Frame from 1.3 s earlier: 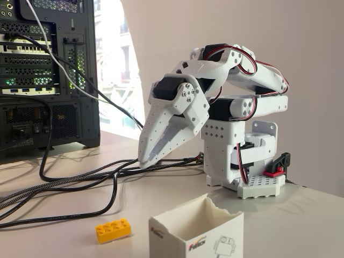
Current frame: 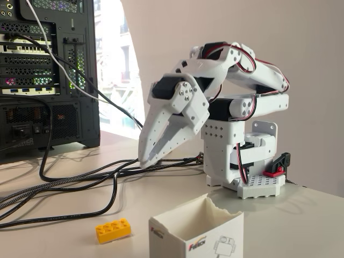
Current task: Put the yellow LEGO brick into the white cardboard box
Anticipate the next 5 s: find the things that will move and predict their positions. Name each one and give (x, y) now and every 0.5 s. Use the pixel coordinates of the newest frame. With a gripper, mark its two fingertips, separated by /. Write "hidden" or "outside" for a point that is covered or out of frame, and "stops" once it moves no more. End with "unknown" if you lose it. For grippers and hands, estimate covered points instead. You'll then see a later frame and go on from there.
yellow LEGO brick: (113, 231) (113, 231) (113, 231) (113, 231) (113, 231) (113, 231) (117, 232) (122, 232) (124, 232) (124, 233) (136, 224)
gripper: (141, 162)/(141, 162) (126, 148)/(126, 148) (119, 182)/(100, 175) (124, 201)/(97, 185) (119, 226)/(100, 205) (122, 252)/(103, 229) (120, 252)/(107, 237) (120, 251)/(110, 242) (115, 240)/(96, 226) (136, 244)/(115, 233) (136, 240)/(125, 236)

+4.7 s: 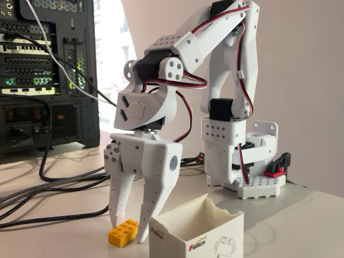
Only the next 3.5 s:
yellow LEGO brick: (124, 233) (144, 218) (165, 202) (181, 190) hidden hidden hidden hidden
gripper: (137, 243)/(120, 235) (133, 226)/(121, 221) (162, 198)/(144, 194) (191, 201)/(170, 197) (196, 207)/(163, 201) (174, 194)/(174, 194) (126, 174)/(126, 174) (141, 165)/(141, 165)

